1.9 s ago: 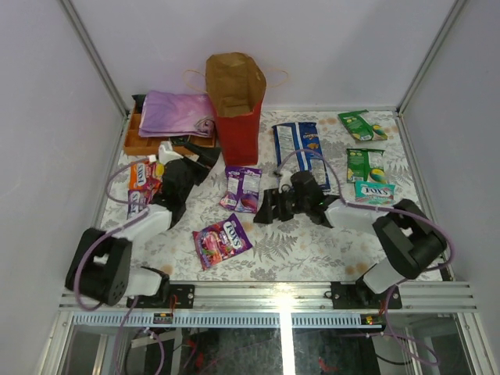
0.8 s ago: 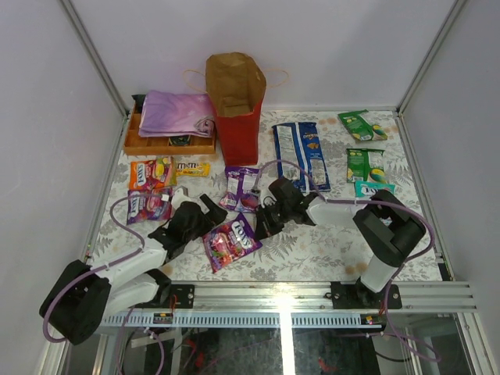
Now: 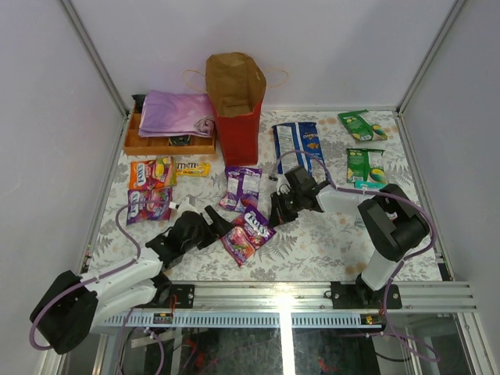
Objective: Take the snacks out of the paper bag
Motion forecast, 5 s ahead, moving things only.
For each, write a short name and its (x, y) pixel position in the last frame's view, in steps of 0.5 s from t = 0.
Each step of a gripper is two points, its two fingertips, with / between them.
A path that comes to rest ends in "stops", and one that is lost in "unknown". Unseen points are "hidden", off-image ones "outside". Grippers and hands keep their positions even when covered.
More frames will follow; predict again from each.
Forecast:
purple Fox's berries candy bag: (247, 236) (247, 237) (247, 238) (249, 238) (255, 238) (255, 244) (255, 248) (255, 248) (255, 249) (256, 249) (252, 242)
robot's left gripper: (218, 237)/(234, 228) (217, 234)/(228, 224) (221, 227)/(224, 224) (222, 227)/(222, 227) (226, 229)/(226, 229) (218, 215)/(218, 215) (206, 200)/(220, 192) (207, 229)/(223, 219) (225, 241)/(238, 232) (236, 244)/(236, 244) (233, 231)/(233, 231)
robot's right gripper: (269, 226)/(269, 226) (271, 233)/(271, 233) (270, 235)/(270, 235) (272, 234)/(272, 234) (280, 235)/(280, 235) (284, 248)/(284, 248) (270, 241)/(285, 247) (274, 235)/(288, 235) (269, 236)/(275, 236) (269, 238)/(269, 238) (269, 237)/(269, 237)

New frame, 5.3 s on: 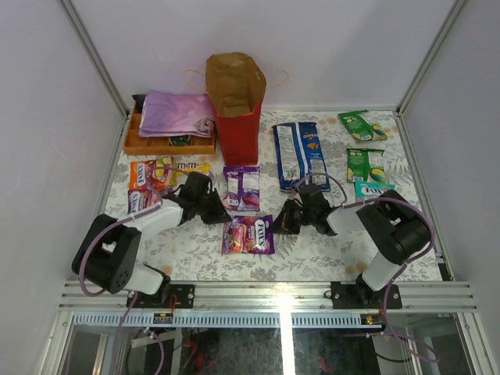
robot's left gripper: (230, 219)/(231, 219) (208, 195)/(228, 188) (232, 178)/(232, 178) (230, 185)/(230, 185) (226, 179)/(226, 179) (233, 207)/(233, 207) (231, 207)/(231, 207) (233, 197)/(233, 197) (235, 201)/(235, 201) (223, 196)/(231, 191) (164, 182)/(182, 166)
robot's right gripper: (267, 230)/(267, 230) (268, 212)/(278, 215) (241, 175)/(241, 175) (244, 188)/(244, 188) (245, 181)/(245, 181) (248, 200)/(248, 200) (254, 189)/(254, 189) (226, 166)/(226, 166) (231, 182)/(231, 182) (237, 189)/(237, 189) (250, 177)/(255, 178)

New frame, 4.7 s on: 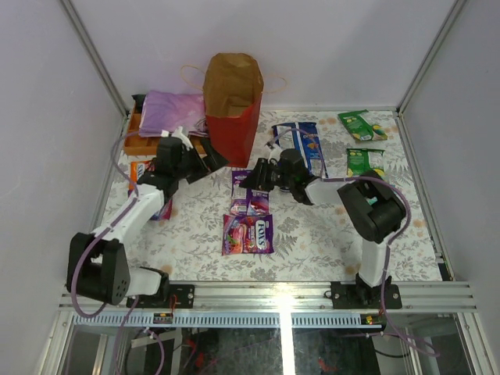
purple Fox's berries candy bag: (149, 205) (149, 205) (149, 205) (149, 205) (150, 205) (159, 205) (182, 204) (202, 201) (203, 198) stops
robot's left gripper: (209, 171)/(228, 161) (149, 198)/(167, 185) (153, 208)/(164, 204) (149, 212)/(155, 207) (155, 214)/(161, 208) (168, 215)/(174, 210) (197, 218)/(203, 214) (216, 213)/(223, 210) (204, 194)/(229, 188) (190, 165)/(215, 158) (199, 158)/(221, 153)
robot's right gripper: (240, 185)/(243, 185) (251, 186)/(256, 187) (252, 193)/(256, 194) (257, 196)/(260, 198) (258, 196)/(261, 198) (258, 198)/(262, 199) (258, 198)/(262, 199) (259, 199)/(263, 201) (263, 194)/(267, 196) (292, 154)/(308, 160) (351, 104)/(372, 116)

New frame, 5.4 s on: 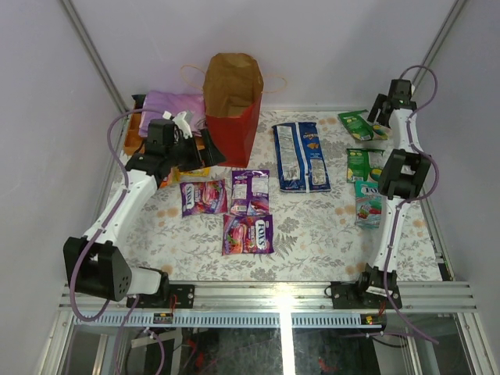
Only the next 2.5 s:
robot's left gripper: (205, 163)/(226, 159) (206, 166)/(227, 161) (204, 166)/(226, 162) (198, 157)/(220, 153) (171, 150)/(198, 147) (172, 158)/(198, 155)
robot's right gripper: (373, 122)/(394, 129) (356, 135)/(377, 143) (353, 132)/(371, 145) (359, 107)/(378, 122) (310, 171)/(329, 177) (316, 172)/(337, 179)

